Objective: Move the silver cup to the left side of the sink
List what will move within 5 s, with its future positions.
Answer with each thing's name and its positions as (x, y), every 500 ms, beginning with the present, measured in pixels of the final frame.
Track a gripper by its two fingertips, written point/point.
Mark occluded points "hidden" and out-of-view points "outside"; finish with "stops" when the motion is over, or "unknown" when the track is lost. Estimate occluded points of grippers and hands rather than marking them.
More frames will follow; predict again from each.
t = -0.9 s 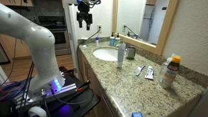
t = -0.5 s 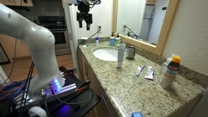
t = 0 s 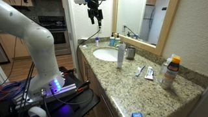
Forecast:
gripper: (101, 25)/(94, 24) (119, 19)/(112, 17) (123, 28)/(117, 26) (129, 33)/(125, 31) (134, 44)/(130, 41) (134, 48)/(130, 44) (133, 49)/(130, 45) (134, 53)/(131, 49) (134, 53)/(132, 50) (133, 52)/(133, 52) (132, 52)/(132, 52)

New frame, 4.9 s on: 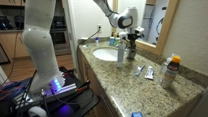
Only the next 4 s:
silver cup: (131, 53) (125, 44) (113, 39) (103, 36) (101, 36) (100, 36) (102, 37) (102, 38) (104, 40)
gripper: (133, 52)/(133, 52) (128, 41)/(128, 41) (120, 31)/(120, 31) (105, 33)/(104, 33) (103, 34)/(103, 34) (102, 34)/(102, 34) (103, 36)/(103, 36) (103, 37)/(103, 36) (105, 39)/(105, 39)

